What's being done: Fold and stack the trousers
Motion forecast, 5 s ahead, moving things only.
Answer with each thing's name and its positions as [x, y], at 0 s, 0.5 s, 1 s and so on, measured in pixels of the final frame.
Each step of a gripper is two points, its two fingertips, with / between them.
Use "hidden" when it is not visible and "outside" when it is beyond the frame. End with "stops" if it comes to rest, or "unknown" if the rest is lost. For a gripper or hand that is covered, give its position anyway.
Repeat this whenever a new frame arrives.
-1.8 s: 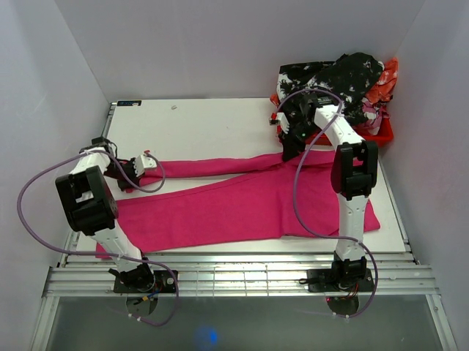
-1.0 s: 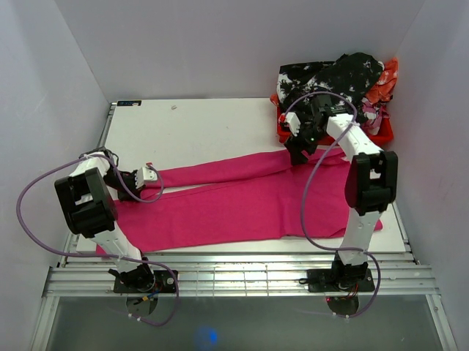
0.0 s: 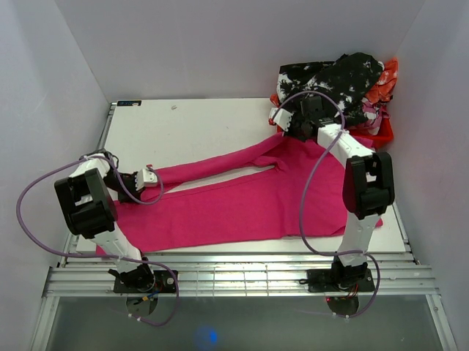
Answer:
magenta trousers: [251, 198] [250, 196] [247, 191] [245, 188] [245, 187] [247, 197] [248, 204] stops
robot's left gripper: [140, 202]/[140, 202] [139, 196]/[139, 196] [133, 147]/[133, 147] [116, 133]/[126, 135] [146, 148]/[153, 151] [148, 159]/[150, 161] [136, 163]/[147, 167] [125, 186]/[137, 192] [132, 199]/[144, 206] [109, 131]/[130, 139] [114, 113]/[127, 114]
robot's right gripper: [294, 133]/[294, 133] [291, 132]/[298, 122] [296, 160]/[306, 142] [318, 185]/[326, 174] [335, 178]/[343, 170] [345, 196]/[353, 189] [346, 181]/[360, 169] [349, 214]/[361, 204] [344, 221]/[356, 209] [362, 160]/[383, 155] [362, 163]/[381, 158]

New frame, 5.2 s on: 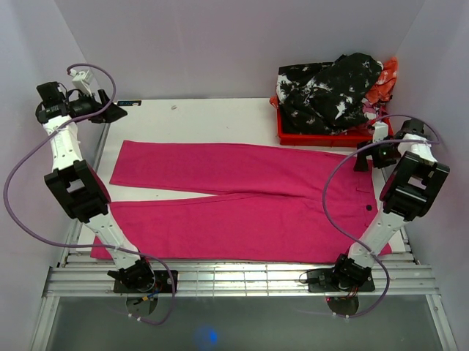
magenta trousers: [248, 205] [248, 205] [248, 203] [248, 203] [248, 203] [248, 203] [247, 201] [247, 199] [245, 204] [241, 215] [245, 215]
robot's left gripper: [114, 111]/[126, 112] [113, 108]/[125, 110] [112, 108]/[124, 109] [105, 103]/[116, 109] [119, 131]/[125, 138] [125, 136]/[131, 142] [130, 141]/[130, 141] [137, 121]/[137, 121] [103, 127]/[103, 127] [93, 198]/[93, 198] [110, 219]/[110, 219]
robot's right gripper: [355, 169]/[373, 165] [358, 162]/[375, 154] [359, 165]/[360, 163] [361, 154]/[361, 153] [351, 156]/[351, 156] [354, 154]/[355, 153] [356, 151]/[356, 150] [368, 149]/[369, 148] [370, 152]/[370, 151] [371, 196]/[371, 195] [369, 209]/[369, 209]

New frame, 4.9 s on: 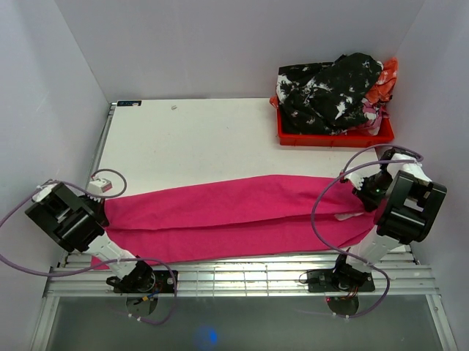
magenta trousers: [244, 219] [249, 191] [246, 190] [245, 196] stops
robot's left gripper: [109, 222]/[109, 222] [123, 166]/[123, 166] [100, 136]/[100, 136] [105, 194]/[105, 194] [98, 190]/[106, 198] [95, 186]/[105, 196] [104, 185]/[114, 195] [106, 189]/[117, 199] [96, 196]/[110, 195] [108, 206]/[119, 197] [104, 210]/[117, 199]
robot's right gripper: [368, 210]/[368, 209] [374, 196]/[374, 195] [375, 188]/[375, 187] [371, 218]/[371, 218] [373, 221]/[380, 203] [342, 195]/[345, 179] [289, 203]/[288, 187] [286, 214]/[285, 200] [285, 203]/[284, 203] [284, 203]/[284, 202] [282, 211]/[281, 201]

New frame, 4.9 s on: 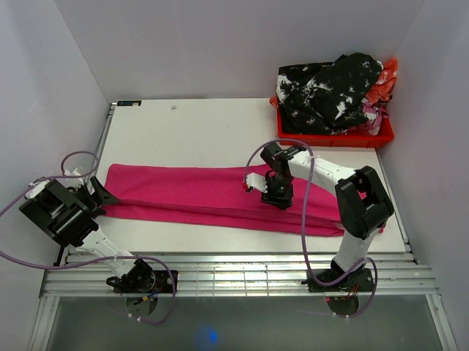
robot's left gripper: [106, 210]/[118, 200] [104, 210]/[116, 197] [104, 210]/[116, 196] [104, 210]/[116, 196] [103, 211]/[115, 195] [103, 211]/[114, 195] [97, 211]/[110, 198] [77, 205]/[91, 198] [96, 204]/[104, 200] [102, 206]/[102, 206] [100, 202]/[100, 202]
robot's right gripper: [282, 210]/[282, 199] [283, 215]/[283, 205] [282, 218]/[281, 205] [284, 222]/[284, 218] [285, 219]/[285, 219] [289, 225]/[289, 225] [290, 230]/[289, 224] [288, 226]/[288, 225] stops

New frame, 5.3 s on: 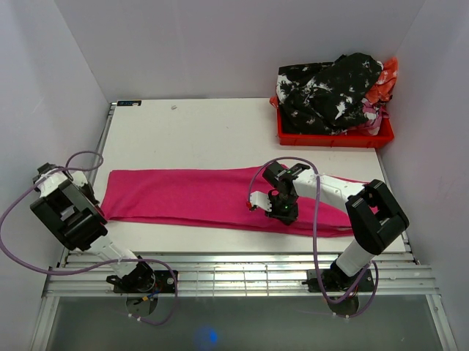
robot's left gripper: [103, 214]/[103, 214] [102, 217]/[102, 217] [92, 206]/[92, 206] [98, 211]/[98, 211] [99, 211]/[99, 211] [100, 212]/[100, 212] [100, 215]/[100, 215] [99, 215]/[99, 215] [99, 215]/[99, 215] [83, 175]/[103, 172] [142, 187]/[158, 189]
robot's right gripper: [287, 223]/[287, 223] [286, 221]/[286, 221] [285, 223]/[285, 223] [285, 223]/[285, 223] [285, 223]/[285, 223] [285, 223]/[285, 223] [285, 223]/[285, 223] [286, 214]/[286, 214] [290, 230]/[290, 225] [291, 204]/[297, 184] [356, 198]/[374, 196]

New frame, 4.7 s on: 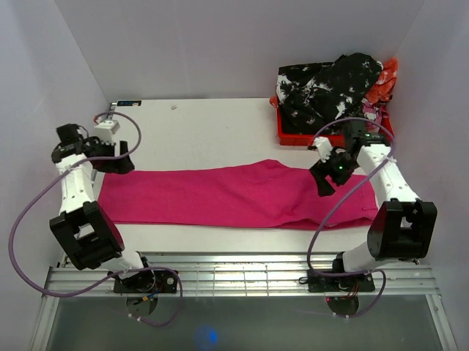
robot's left gripper: [115, 164]/[133, 167] [143, 185]/[160, 187] [142, 183]/[159, 184] [142, 183]/[159, 184] [141, 190]/[150, 191] [142, 187]/[154, 187] [212, 136]/[221, 141] [212, 155]/[221, 157] [236, 199]/[239, 207] [236, 204]/[237, 210] [221, 186]/[229, 196]
robot's right gripper: [319, 195]/[331, 182] [361, 204]/[379, 205] [356, 217]/[376, 222] [359, 220]/[372, 223] [370, 213]/[372, 213] [368, 196]/[382, 196] [298, 148]/[305, 143] [274, 159]/[280, 155] [275, 160]/[275, 160] [276, 153]/[276, 153] [277, 175]/[288, 160]

